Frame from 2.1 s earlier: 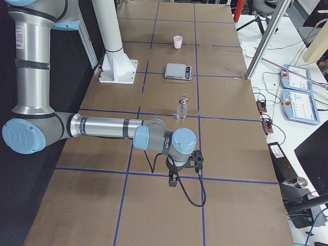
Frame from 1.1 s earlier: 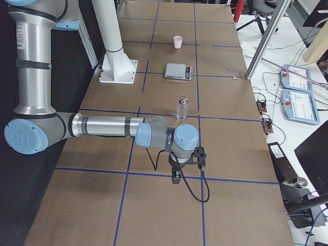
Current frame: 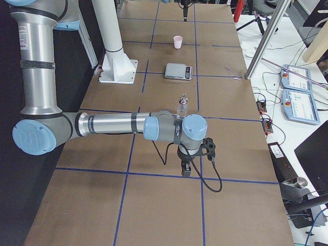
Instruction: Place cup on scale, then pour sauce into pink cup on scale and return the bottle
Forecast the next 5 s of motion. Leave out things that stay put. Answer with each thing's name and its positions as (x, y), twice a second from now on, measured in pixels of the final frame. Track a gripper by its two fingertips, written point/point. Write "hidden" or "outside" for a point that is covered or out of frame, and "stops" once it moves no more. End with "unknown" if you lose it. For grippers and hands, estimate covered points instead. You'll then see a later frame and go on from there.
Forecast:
pink cup: (178, 42) (178, 42) (178, 42) (178, 42) (178, 42) (178, 40) (179, 47) (179, 54) (179, 61) (178, 62) (177, 64)
robot's left gripper: (188, 17)/(187, 21) (182, 28)/(182, 33) (181, 32)/(180, 38) (180, 34)/(180, 39) (179, 37)/(179, 38) (180, 35)/(180, 35) (183, 33)/(183, 34) (180, 49)/(180, 50) (178, 57)/(179, 57) (177, 59)/(177, 59) (176, 58)/(177, 59)
robot's right gripper: (182, 155)/(184, 173) (184, 156)/(187, 174) (185, 155)/(188, 173) (186, 154)/(188, 173) (186, 154)/(188, 173) (185, 152)/(187, 171) (185, 150)/(187, 168) (185, 148)/(187, 167) stops

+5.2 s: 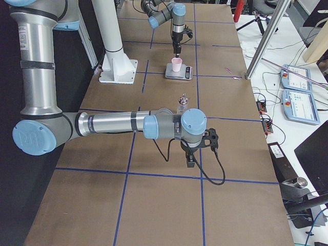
robot's left gripper: (176, 53)/(178, 57) (181, 37)/(183, 42) (190, 23)/(190, 28) (197, 10)/(196, 16) (200, 3)/(197, 9) outside/(196, 4) outside/(195, 3) outside/(195, 2) stops
robot's right gripper: (187, 144)/(189, 162) (186, 128)/(186, 146) (172, 96)/(170, 112) (167, 81)/(164, 94) (168, 89)/(166, 101) (170, 93)/(170, 106) (174, 94)/(175, 105) (179, 98)/(180, 108) (181, 100)/(182, 109) (181, 103)/(183, 112) (182, 103)/(183, 112)

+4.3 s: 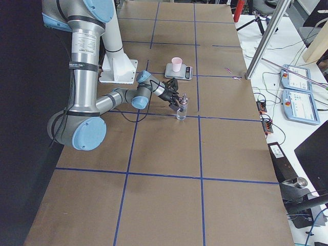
clear glass sauce bottle: (182, 108) (182, 108) (182, 108) (182, 108) (182, 108) (183, 105) (187, 99) (191, 92) (195, 83) (196, 71) (194, 71)
robot's right gripper: (181, 101)/(183, 111) (182, 103)/(183, 112) (182, 104)/(183, 113) (182, 104)/(184, 113) (182, 105)/(184, 114) (183, 105)/(184, 114) (187, 105)/(188, 112) (191, 96)/(193, 102) (195, 83)/(199, 88) (197, 71)/(201, 74) (196, 71)/(201, 71)

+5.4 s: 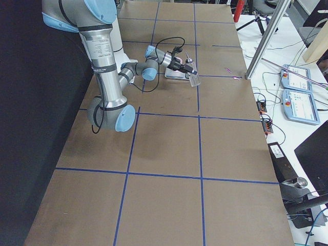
clear glass sauce bottle: (192, 72) (191, 72) (189, 73) (190, 72) (190, 69) (191, 67) (191, 64) (192, 62) (192, 62) (191, 63) (190, 65)
robot's right gripper: (193, 75)/(196, 74) (189, 78)/(192, 75) (189, 76)/(192, 71) (190, 74)/(193, 68) (191, 73)/(194, 65) (192, 70)/(194, 62) (193, 68)/(195, 59) (193, 67)/(195, 57) (194, 66)/(195, 57) (193, 70)/(195, 61) (192, 70)/(194, 64)

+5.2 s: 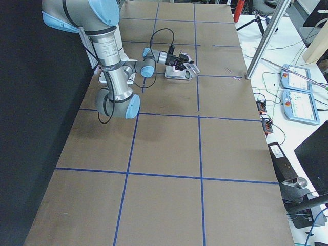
clear glass sauce bottle: (190, 66) (189, 61) (190, 66) (191, 78) (192, 89) (190, 98) (187, 102) (183, 103) (181, 104) stops
robot's right gripper: (191, 69)/(194, 63) (190, 64)/(193, 61) (193, 65)/(196, 67) (200, 77)/(201, 82) (196, 88)/(195, 96) (192, 99)/(190, 106) (189, 102)/(185, 109) (185, 103)/(182, 110) (184, 104)/(180, 110) stops

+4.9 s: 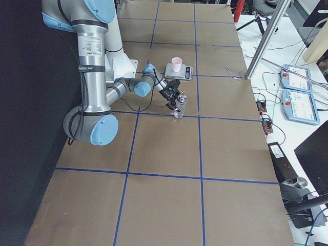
robot's right gripper: (183, 105)/(180, 112) (182, 106)/(179, 112) (183, 105)/(179, 112) (181, 102)/(176, 111) (173, 101)/(168, 109) (161, 91)/(155, 98) (158, 76)/(152, 84) (171, 73)/(168, 83) (187, 90)/(188, 104) (190, 122)/(195, 138) (189, 142)/(196, 160)

